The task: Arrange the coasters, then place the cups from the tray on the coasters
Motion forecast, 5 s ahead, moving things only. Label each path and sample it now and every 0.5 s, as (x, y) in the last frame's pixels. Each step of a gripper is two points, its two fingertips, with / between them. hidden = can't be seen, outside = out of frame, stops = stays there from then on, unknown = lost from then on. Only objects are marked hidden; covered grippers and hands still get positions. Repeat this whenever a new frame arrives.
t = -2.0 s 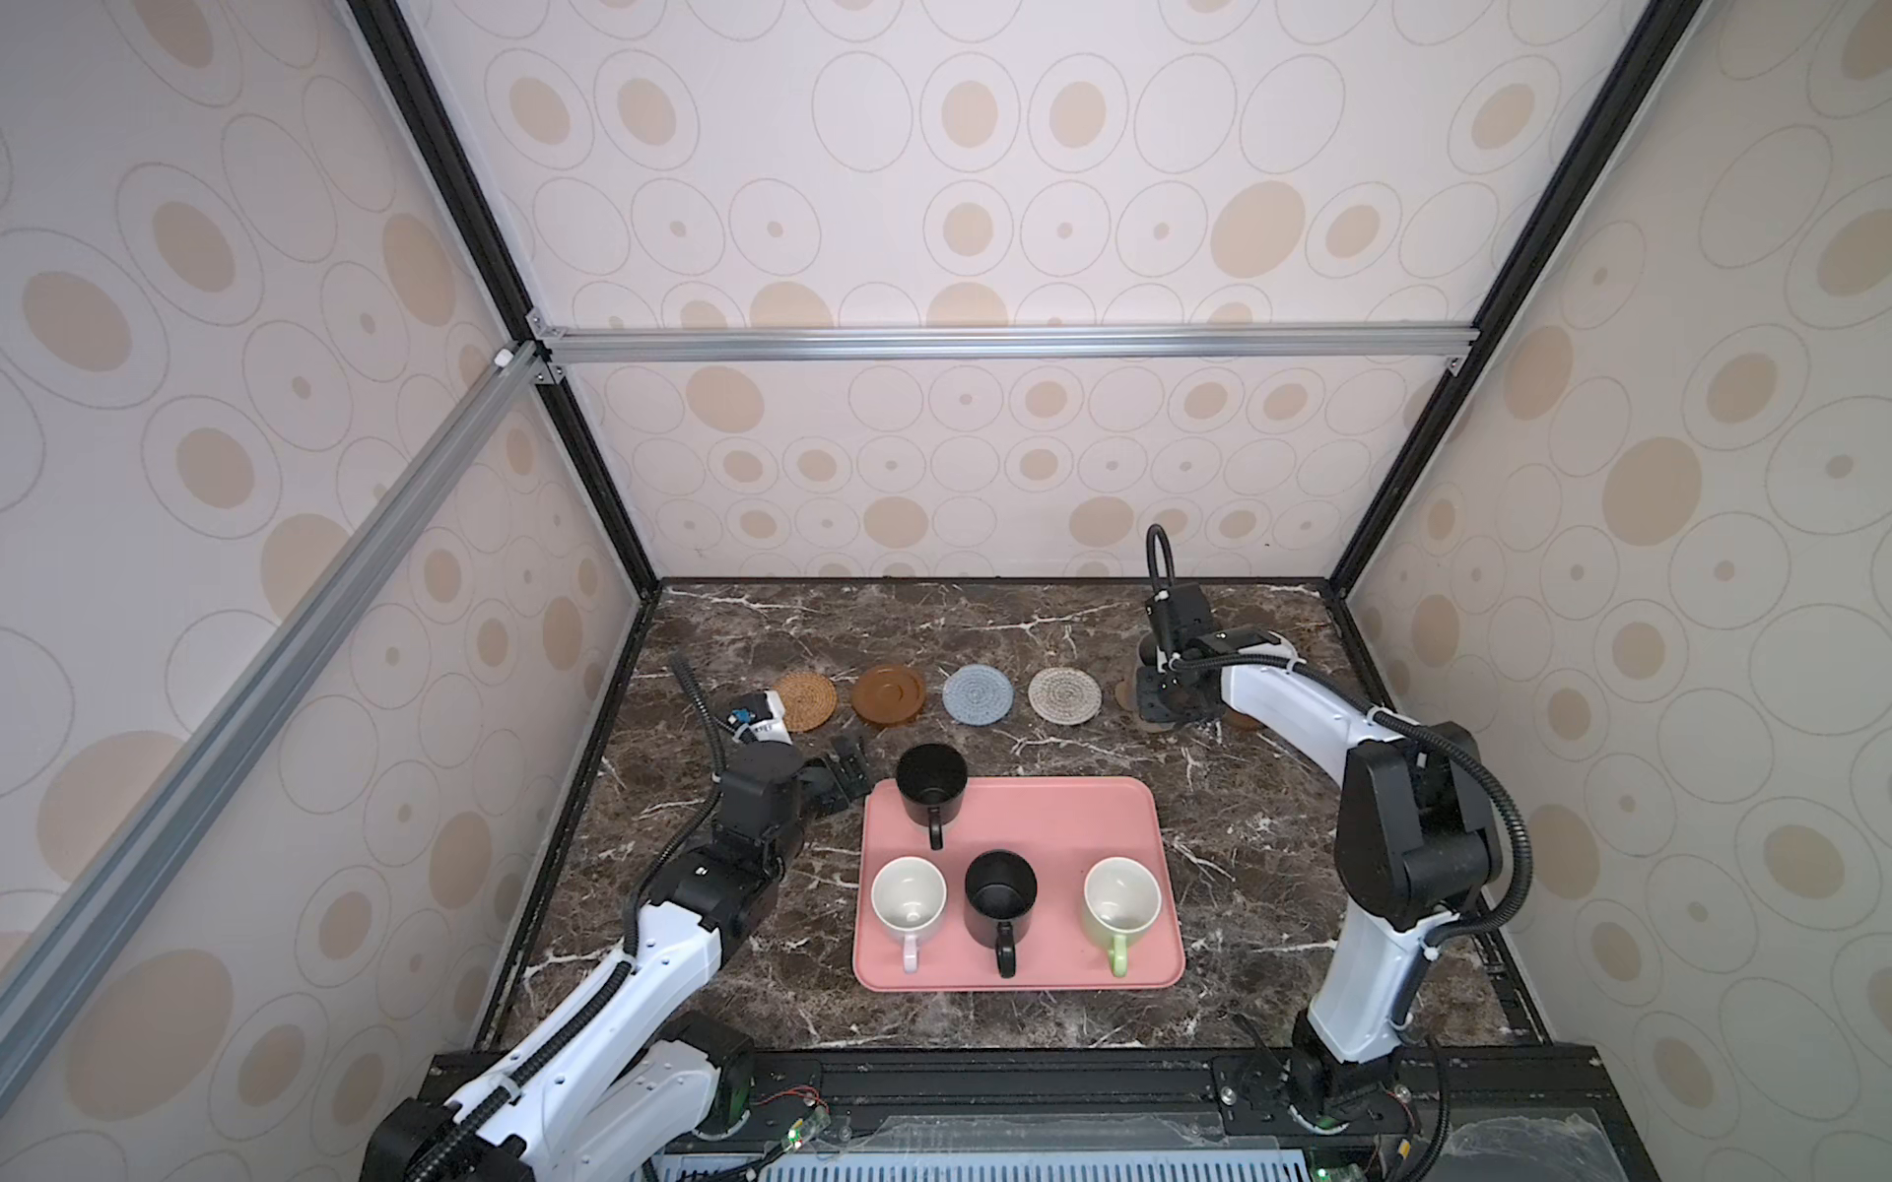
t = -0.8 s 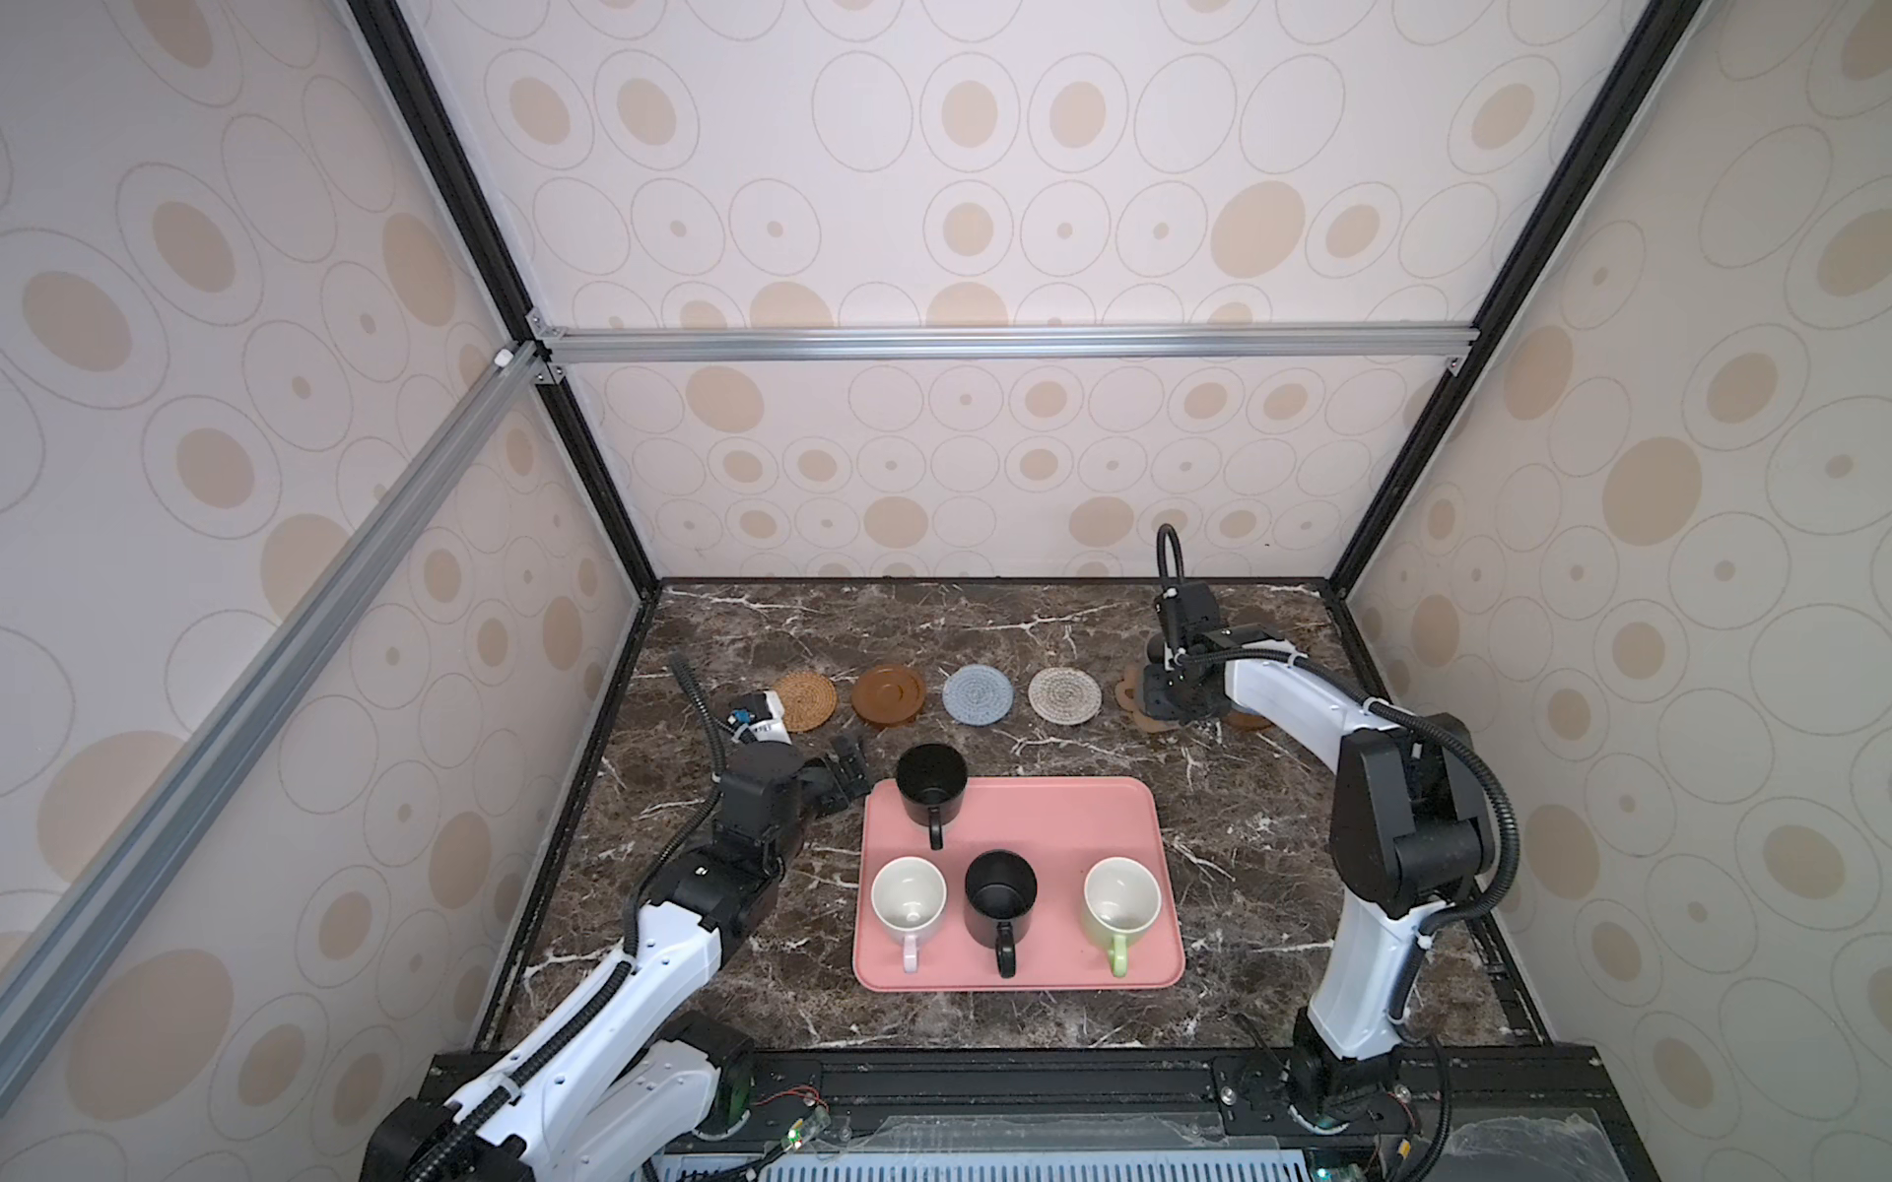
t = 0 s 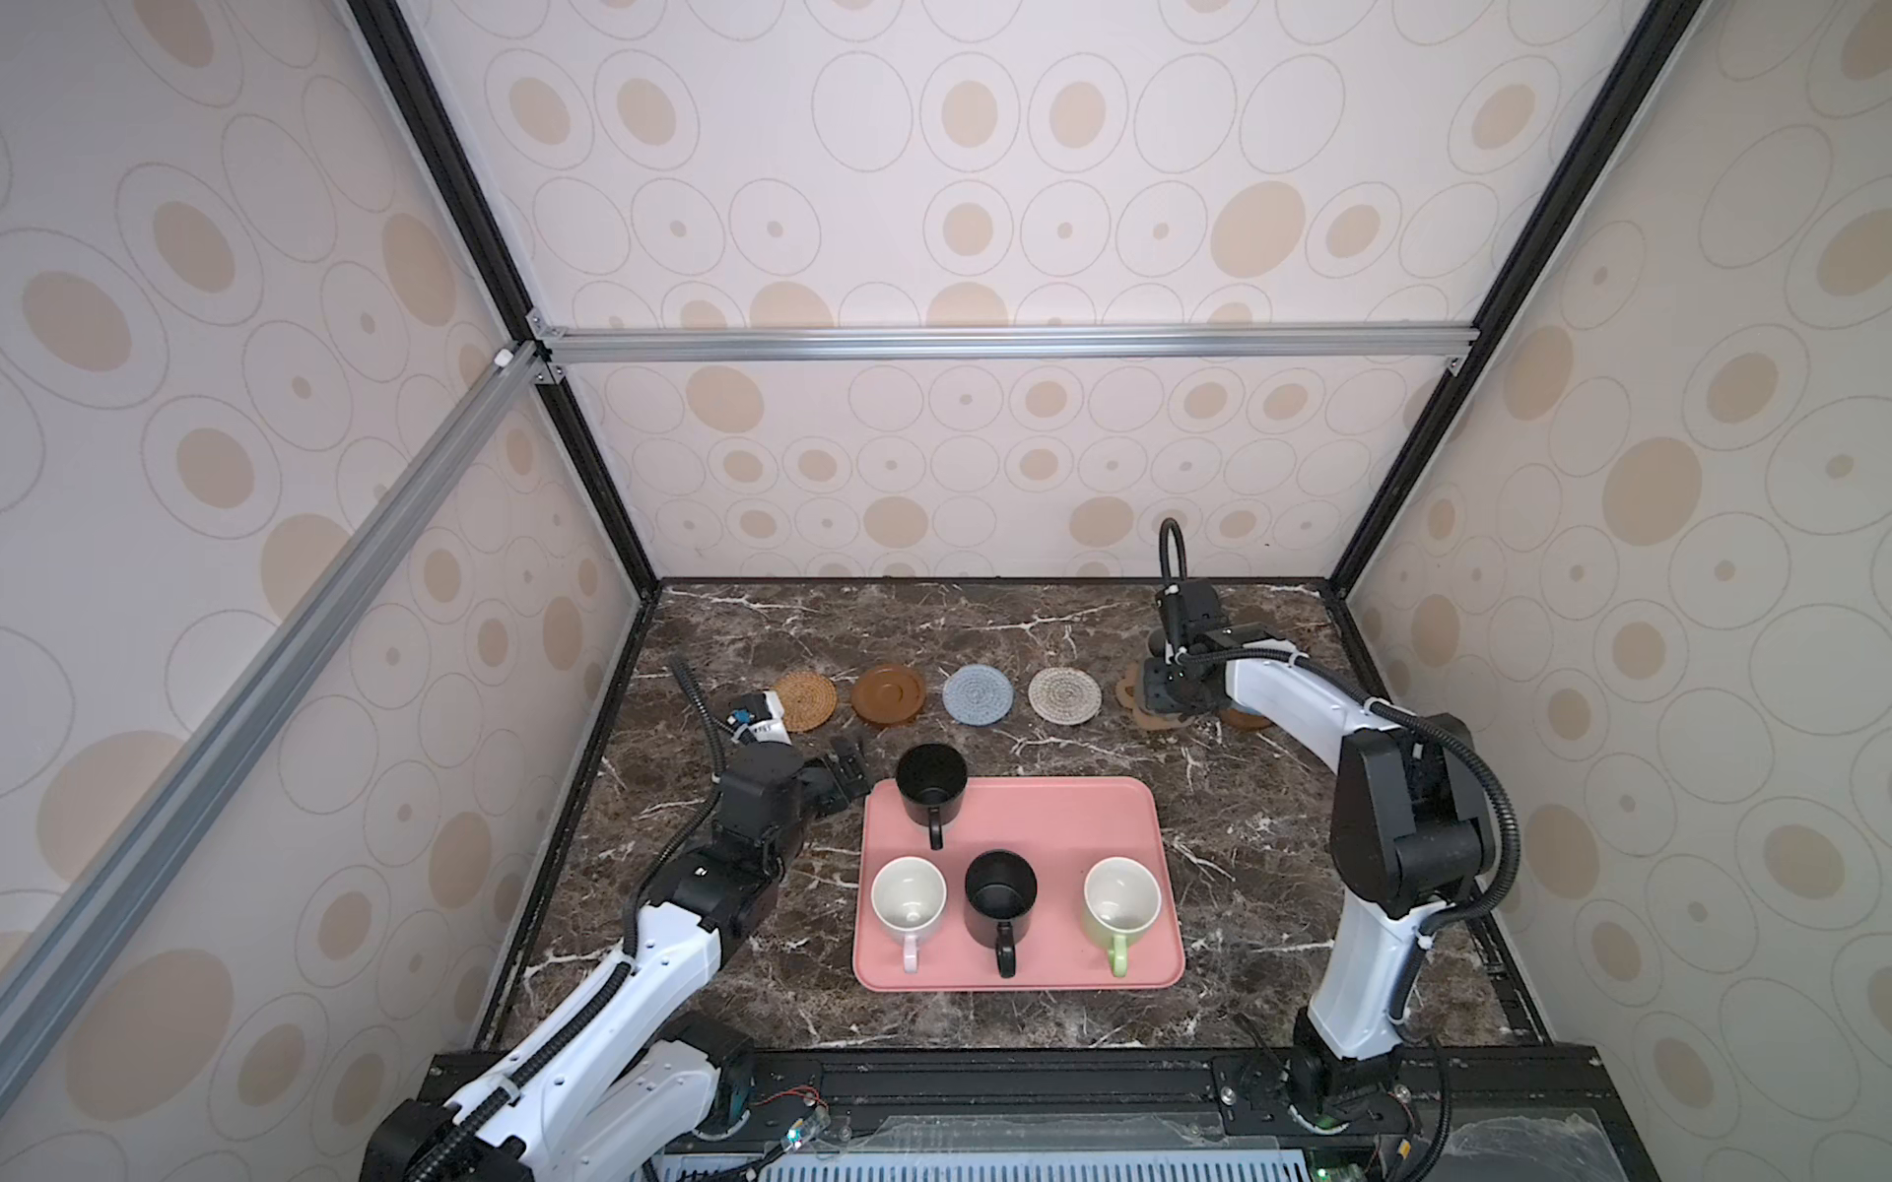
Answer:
right gripper: (1171, 697)/(1186, 694) (1168, 697)/(1191, 694) (1162, 697)/(1197, 694) (1162, 697)/(1200, 691) (1135, 689)/(1174, 677) (1070, 715)/(1103, 697) (1031, 746)/(1064, 728) (996, 775)/(1028, 755) (955, 803)/(990, 782) (936, 817)/(971, 797) (933, 821)/(968, 802)

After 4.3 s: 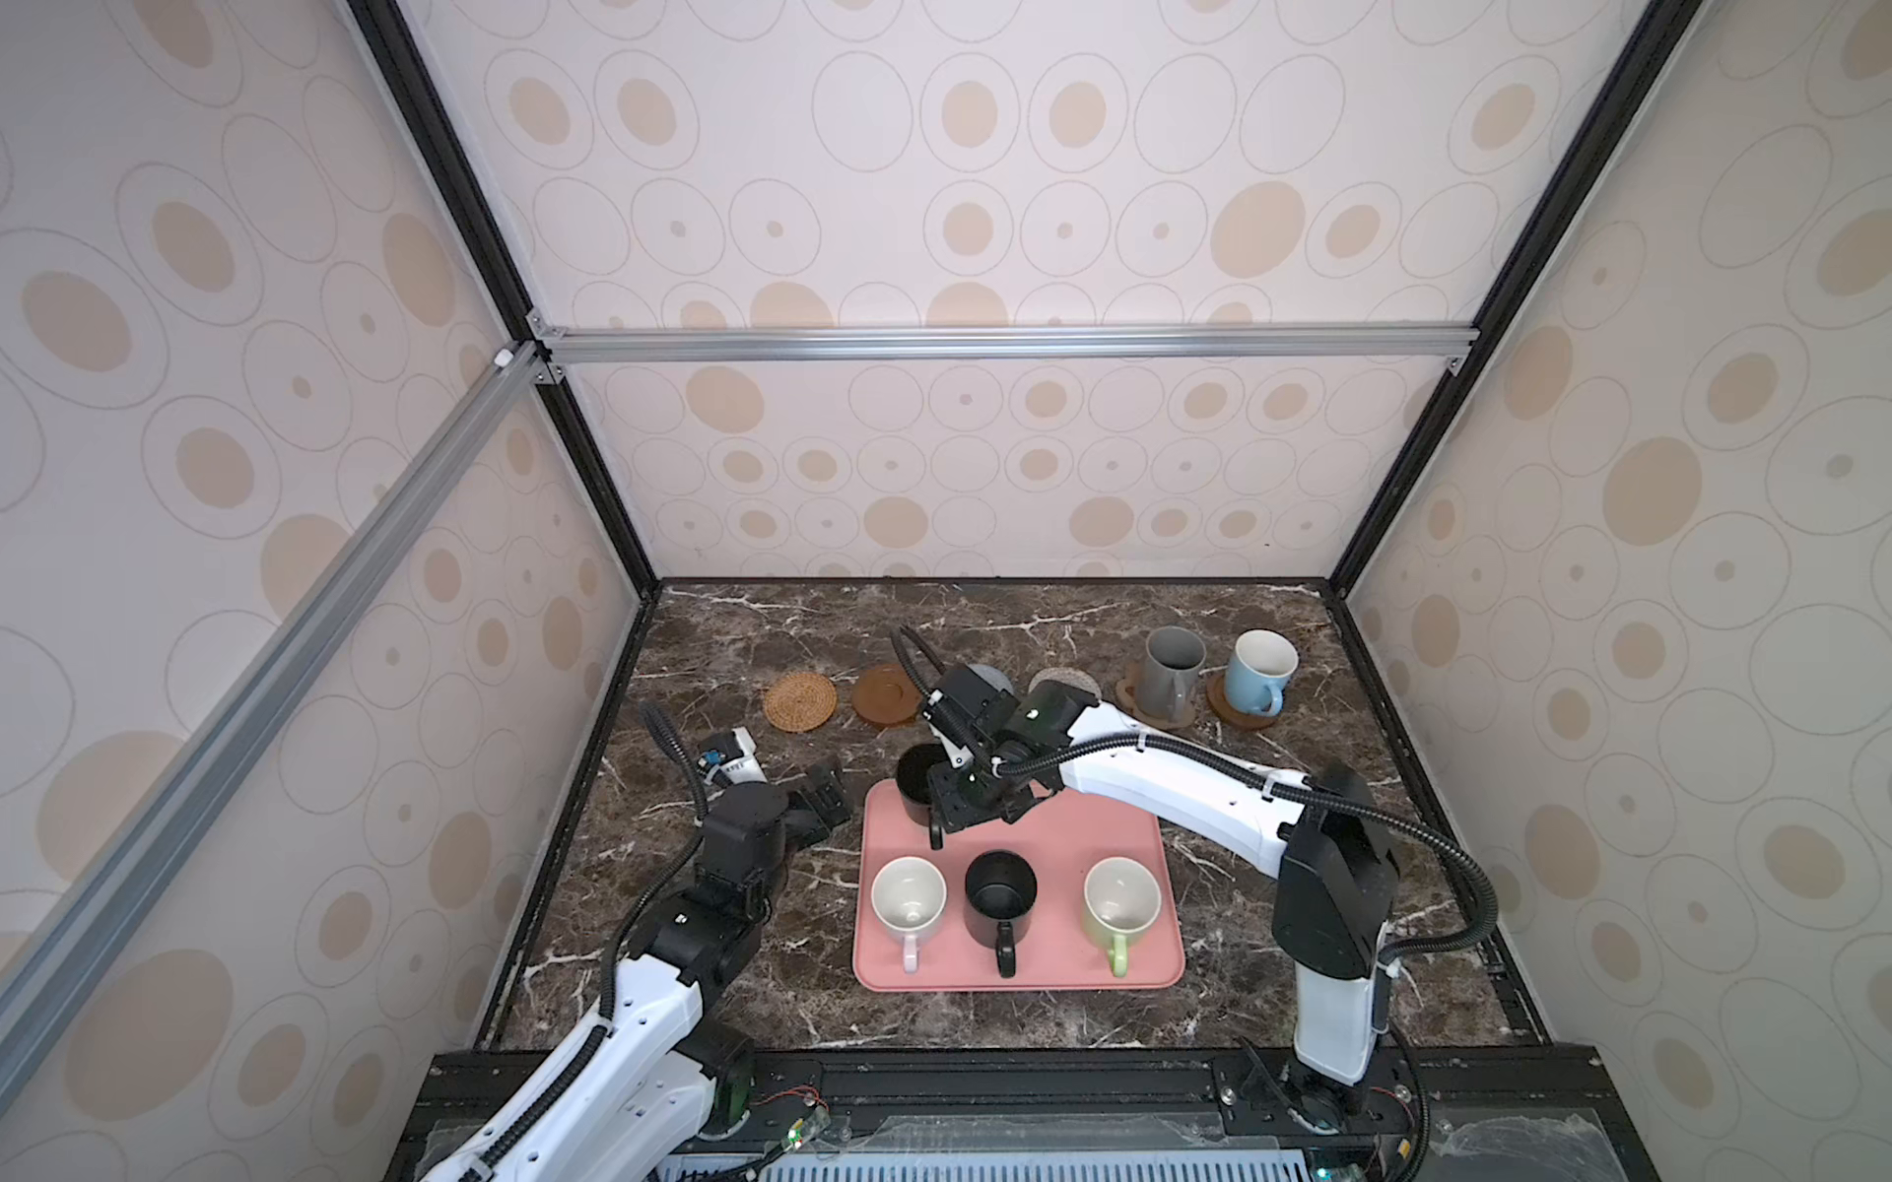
black mug: (931, 789) (931, 789) (931, 789) (931, 789) (933, 788) (934, 787) (934, 786) (934, 786) (936, 782) (949, 756) (973, 723)
right gripper: (937, 816)/(973, 795) (934, 820)/(969, 800) (931, 824)/(966, 805) (929, 827)/(963, 810) (933, 826)/(960, 812) (938, 825)/(957, 814) (940, 824)/(955, 816) (940, 824)/(955, 816) (942, 820)/(957, 811) (955, 796)/(970, 787) (978, 765)/(993, 756)

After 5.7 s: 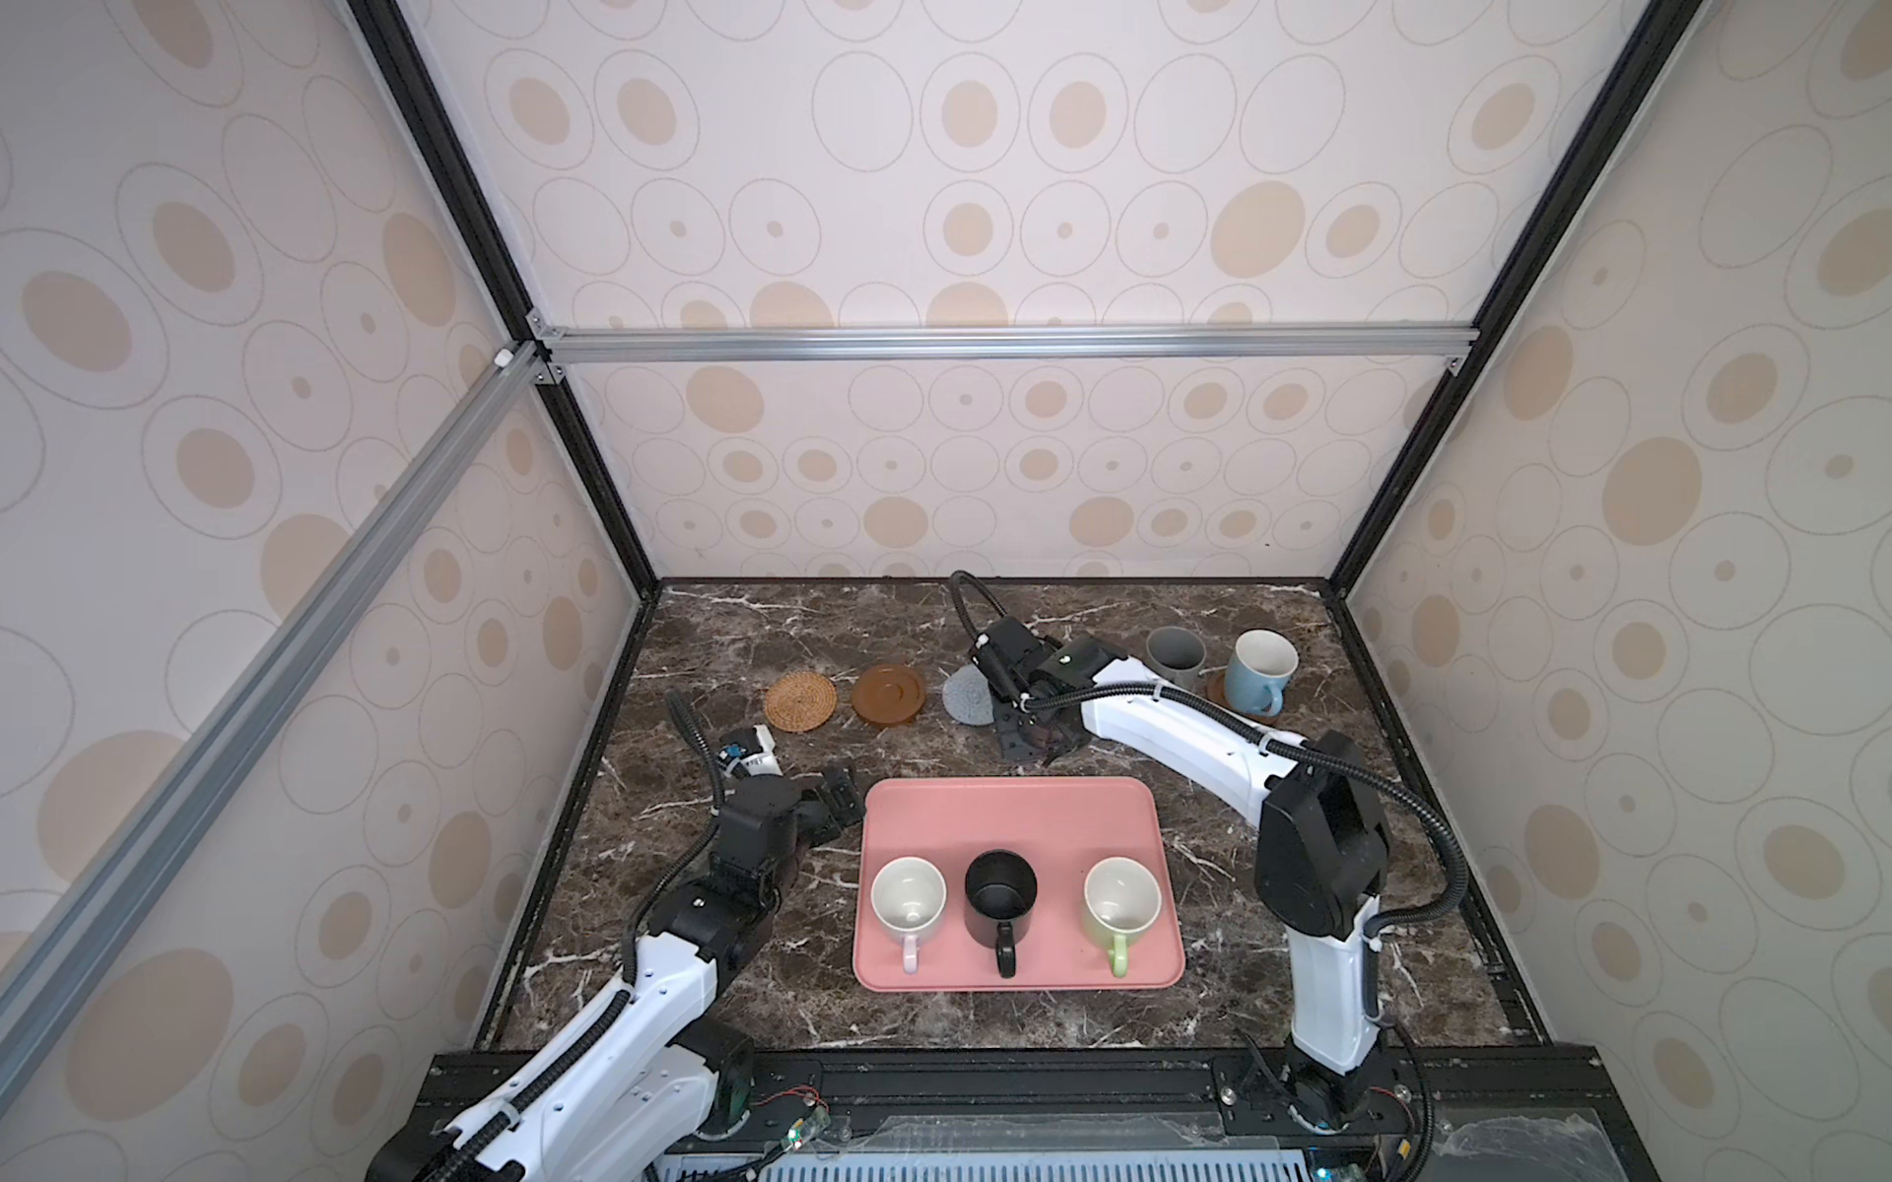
black mug: (1023, 683) (1049, 666) (1062, 660) stops
right gripper: (1026, 724)/(1041, 715) (1052, 704)/(1067, 698) (1065, 695)/(1080, 689) (1069, 697)/(1084, 691) (1070, 700)/(1085, 694) (1070, 703)/(1085, 697) (1067, 704)/(1089, 697) (1064, 705)/(1093, 696) (1065, 707)/(1100, 694) (1086, 710)/(1115, 689) (1105, 712)/(1128, 685)

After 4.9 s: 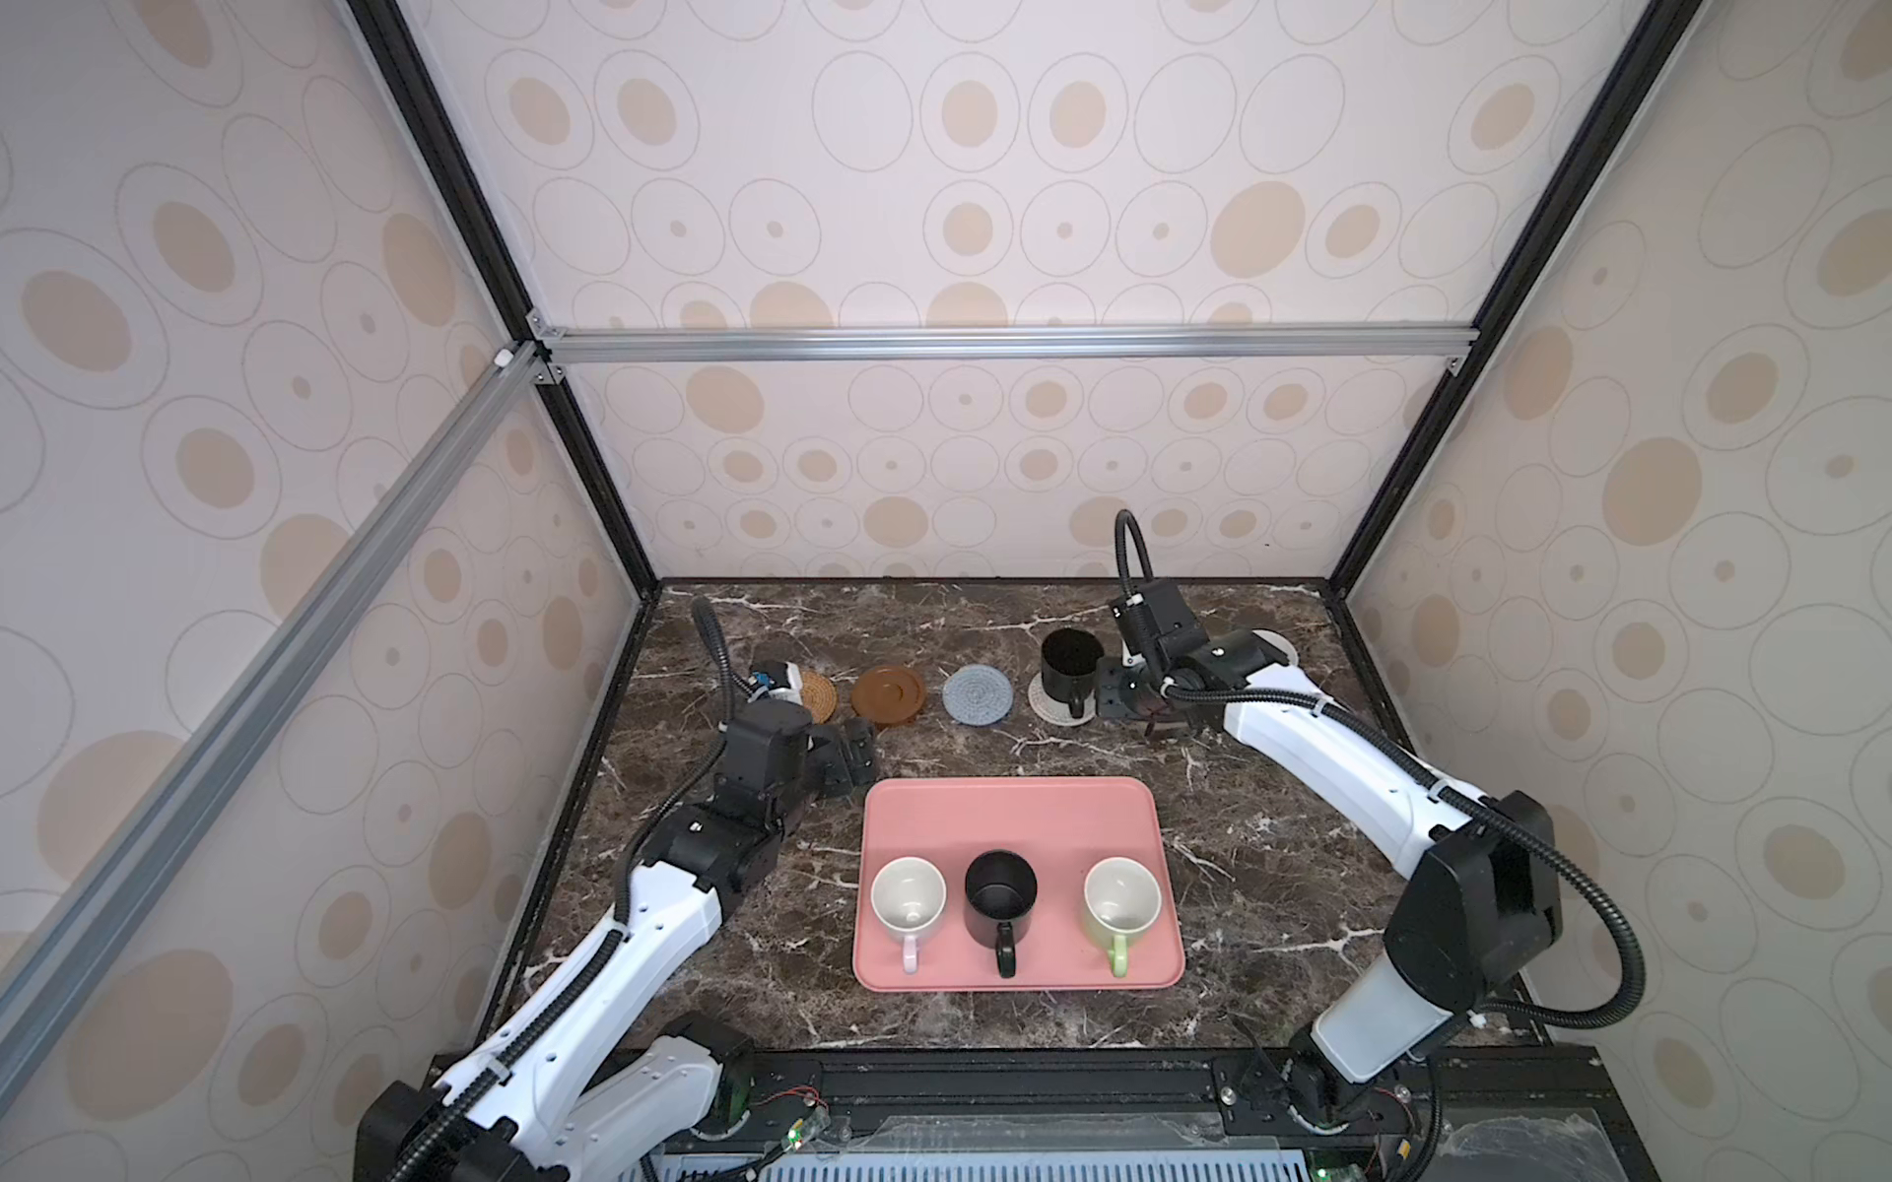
left gripper: (851, 730)/(875, 774) (880, 788)/(897, 835) (908, 846)/(919, 895) (909, 895)/(930, 935) (895, 927)/(930, 950) (890, 935)/(927, 949) (892, 939)/(925, 947) (898, 940)/(922, 944) stops
right gripper: (1103, 712)/(1126, 686) (1113, 713)/(1135, 684) (1122, 715)/(1143, 683) (1129, 717)/(1148, 684) (1133, 720)/(1151, 688) stops

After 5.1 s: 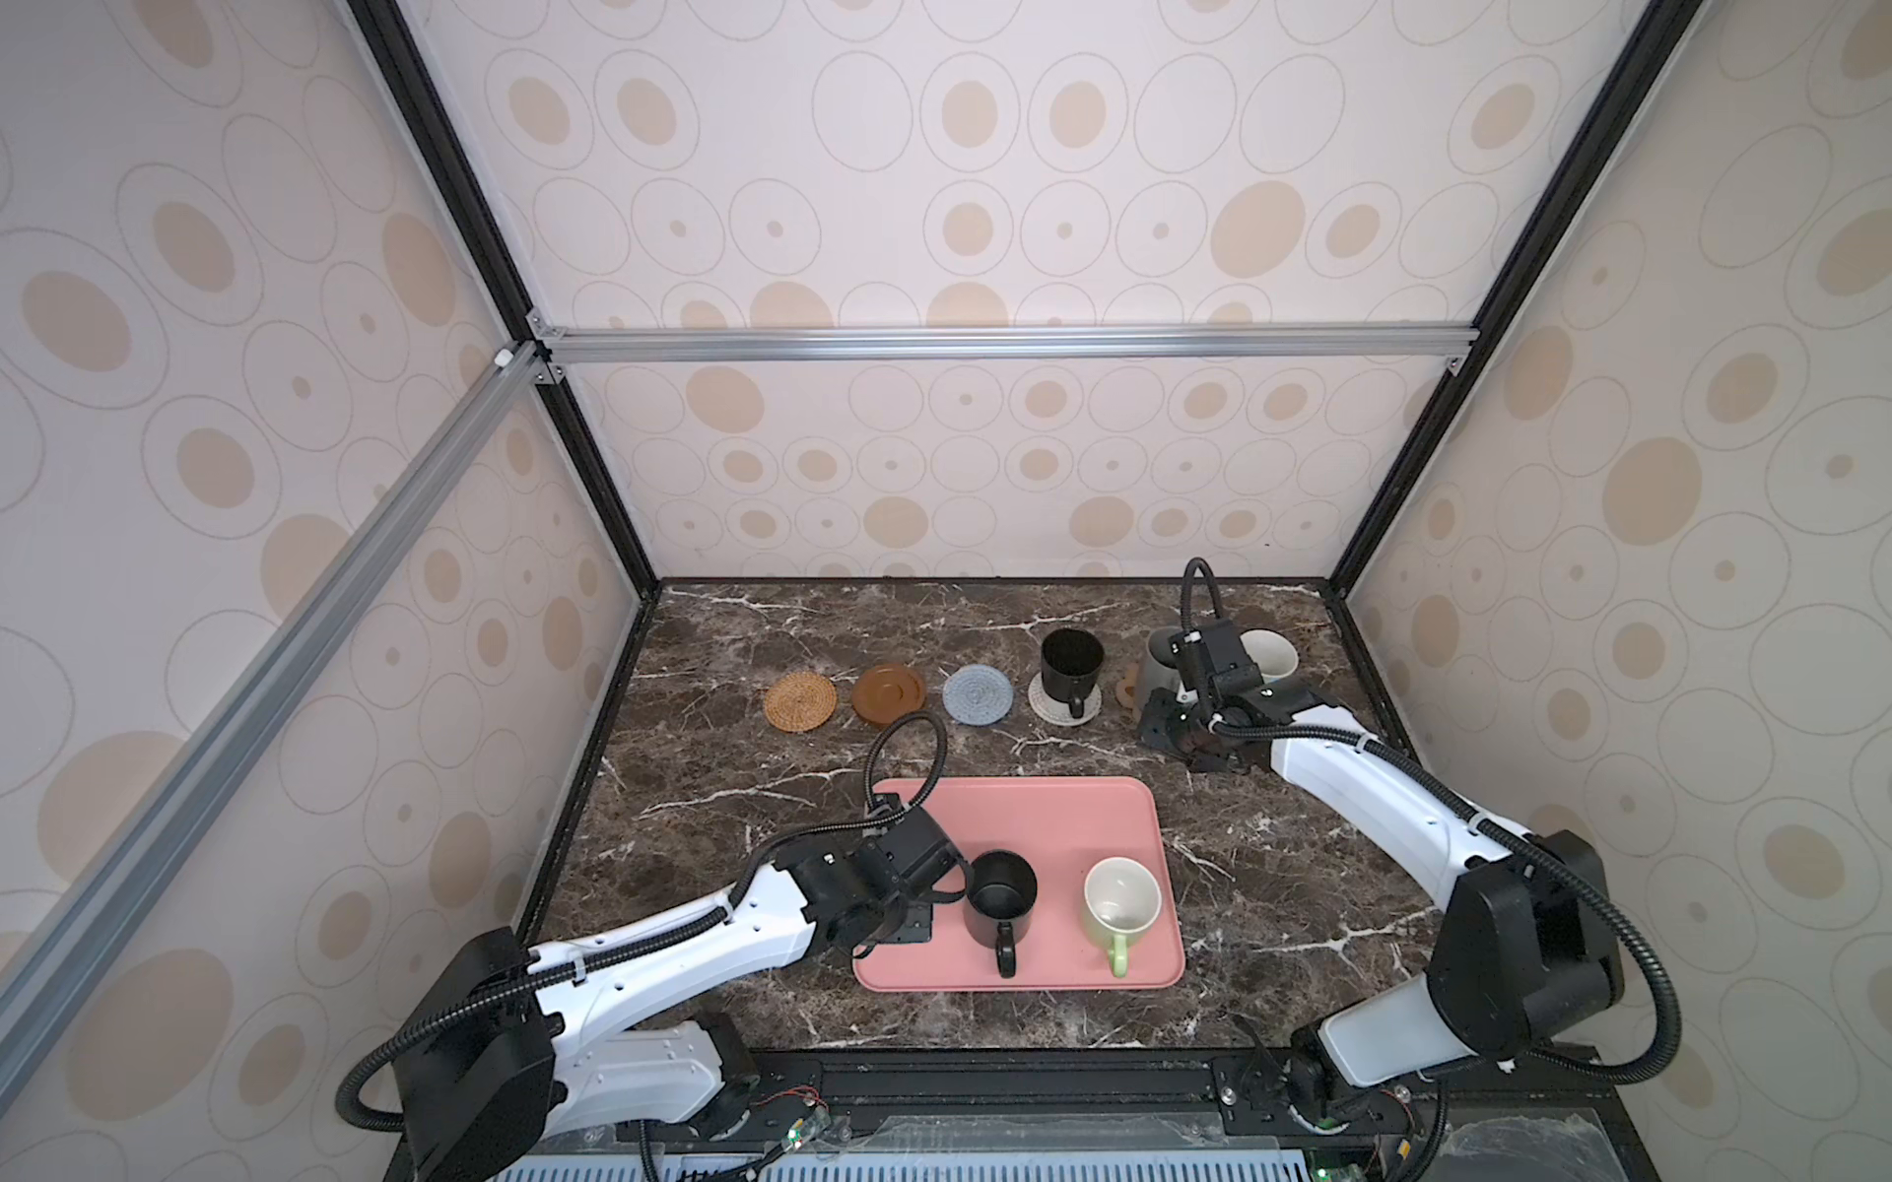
left gripper: (905, 928)/(919, 928) (916, 878)/(931, 878) (931, 819)/(946, 819) (943, 765)/(958, 765) (955, 712)/(970, 712) (963, 697)/(978, 697) (968, 693)/(983, 693) stops
right gripper: (1141, 733)/(1159, 700) (1144, 736)/(1162, 703) (1147, 739)/(1165, 706) (1151, 748)/(1169, 714) (1156, 756)/(1174, 721) (1156, 763)/(1174, 727) stops

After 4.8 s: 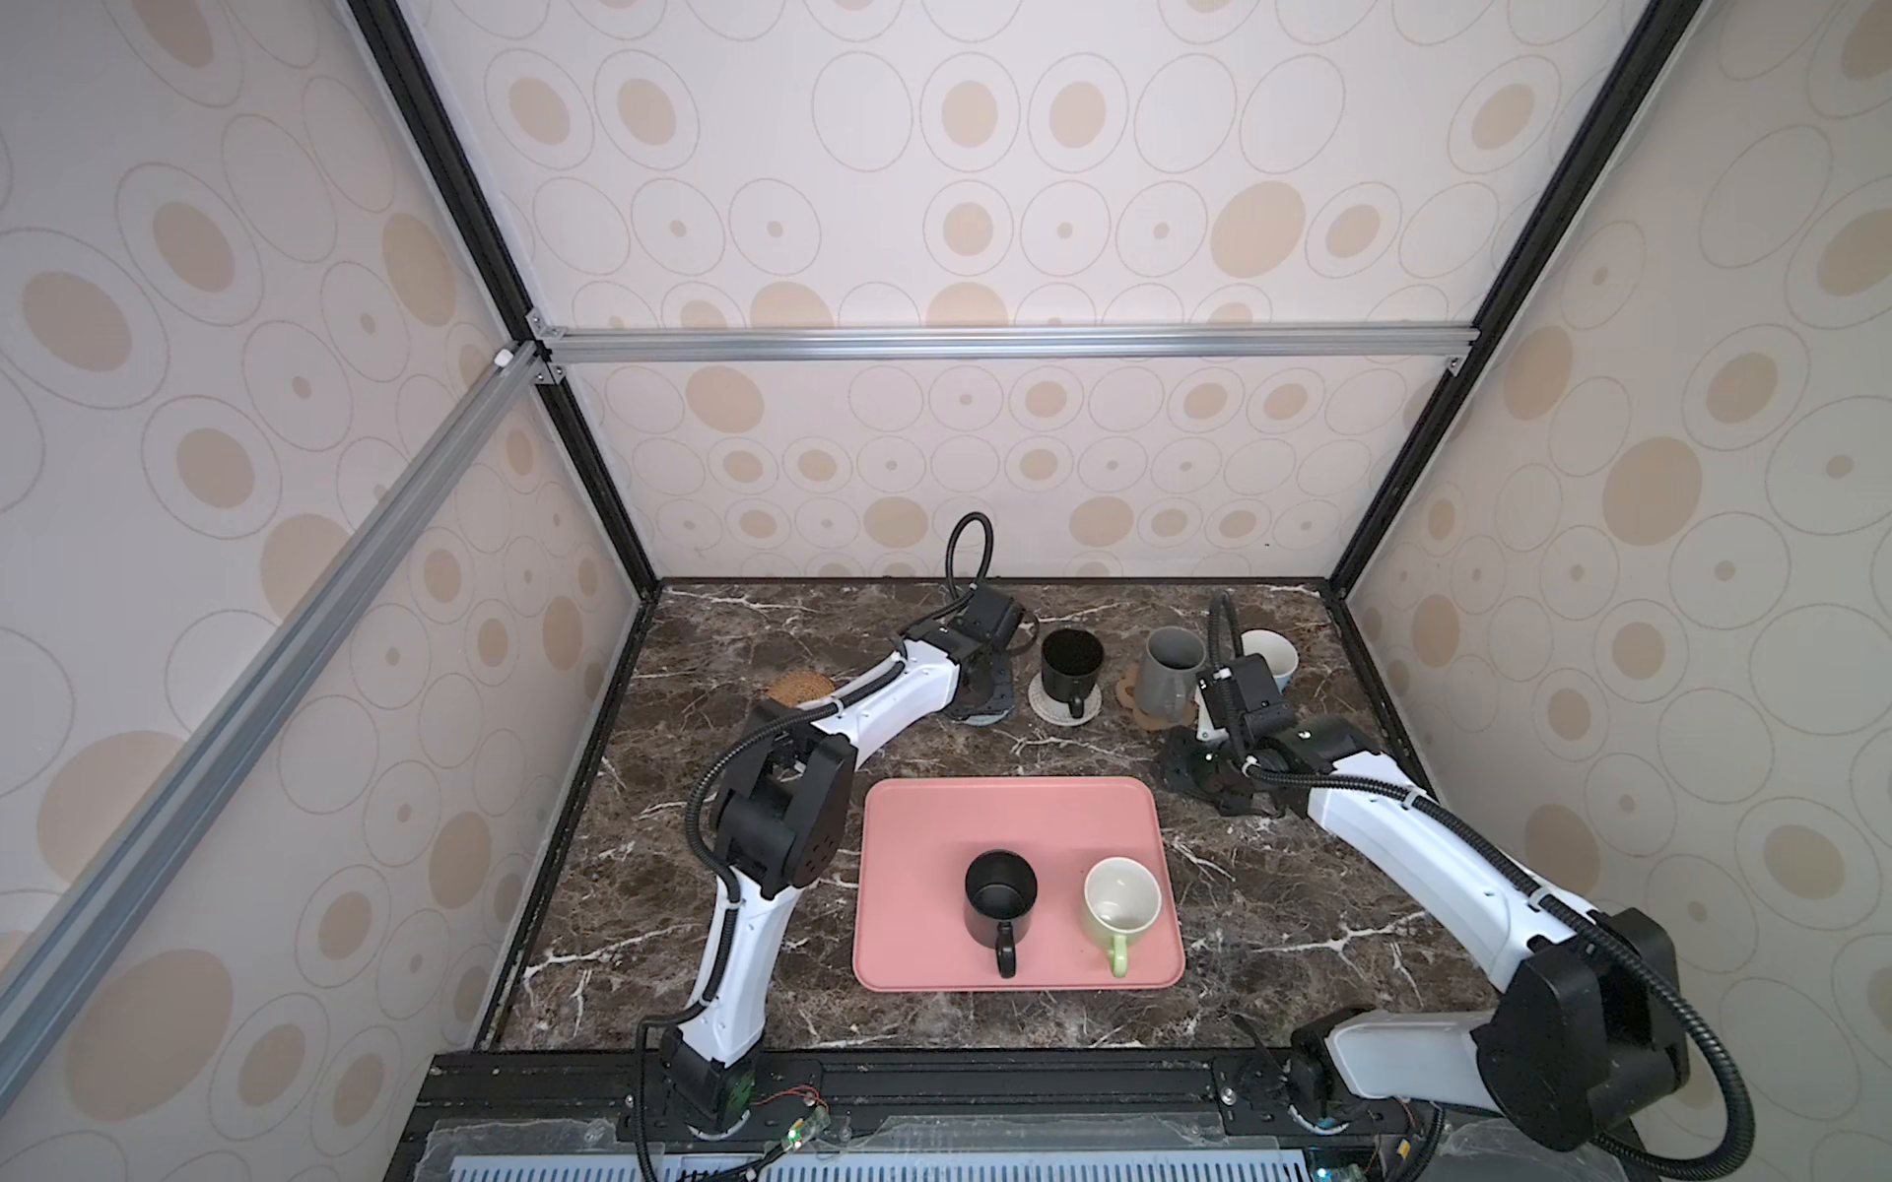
left gripper: (967, 691)/(996, 694) (966, 691)/(997, 695) (965, 691)/(998, 696) (964, 691)/(999, 697) (956, 693)/(993, 701) (942, 699)/(980, 710) (911, 736)/(949, 752) (915, 777)/(949, 801) (940, 819)/(968, 850) (972, 865)/(1002, 894) (989, 907)/(1024, 926)

